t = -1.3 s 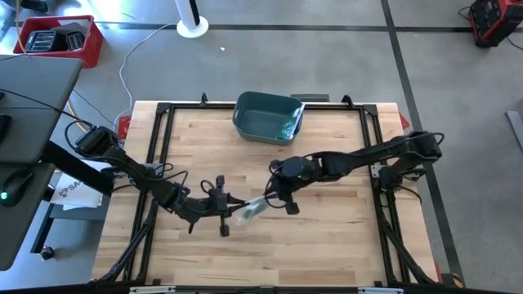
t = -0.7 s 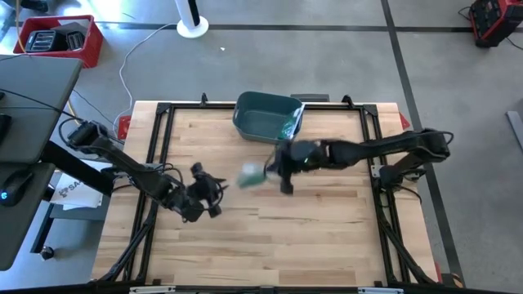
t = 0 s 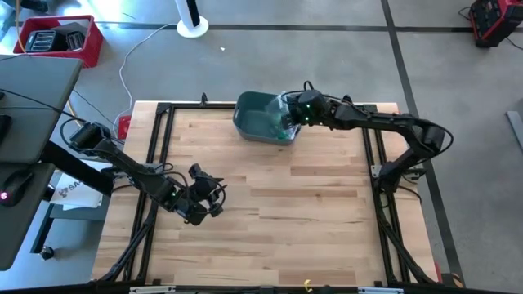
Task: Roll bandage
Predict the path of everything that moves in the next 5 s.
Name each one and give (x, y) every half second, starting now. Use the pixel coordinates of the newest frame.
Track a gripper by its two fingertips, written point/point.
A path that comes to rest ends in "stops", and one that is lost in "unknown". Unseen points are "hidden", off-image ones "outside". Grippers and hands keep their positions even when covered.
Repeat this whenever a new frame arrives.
green bandage in clear bag: (278, 117) (271, 118) (270, 118) (269, 118) (263, 119) (256, 122) stops
robot's left gripper: (224, 179)/(227, 184) (229, 182)/(232, 188) (249, 169)/(250, 172) (224, 125)/(224, 125) (203, 131)/(203, 131) (209, 151)/(209, 151) (210, 155)/(210, 155) (210, 155)/(210, 155) (203, 153)/(203, 153) (203, 150)/(203, 150) (203, 149)/(203, 149)
robot's right gripper: (286, 116)/(286, 116) (286, 112)/(291, 109) (332, 146)/(333, 137) (351, 154)/(350, 146) (337, 165)/(334, 157) (334, 165)/(332, 157) (328, 170)/(328, 161) (329, 173)/(328, 164) (331, 183)/(329, 174) stops

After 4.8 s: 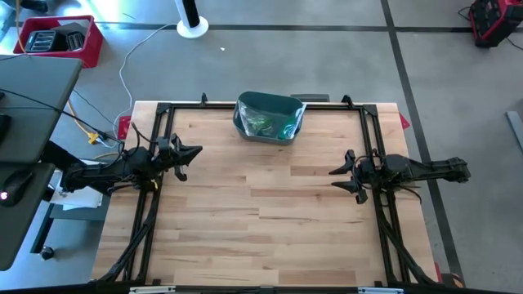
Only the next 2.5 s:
robot's left gripper: (203, 148)/(203, 148) (206, 168)/(206, 168) (204, 179)/(204, 179) stops

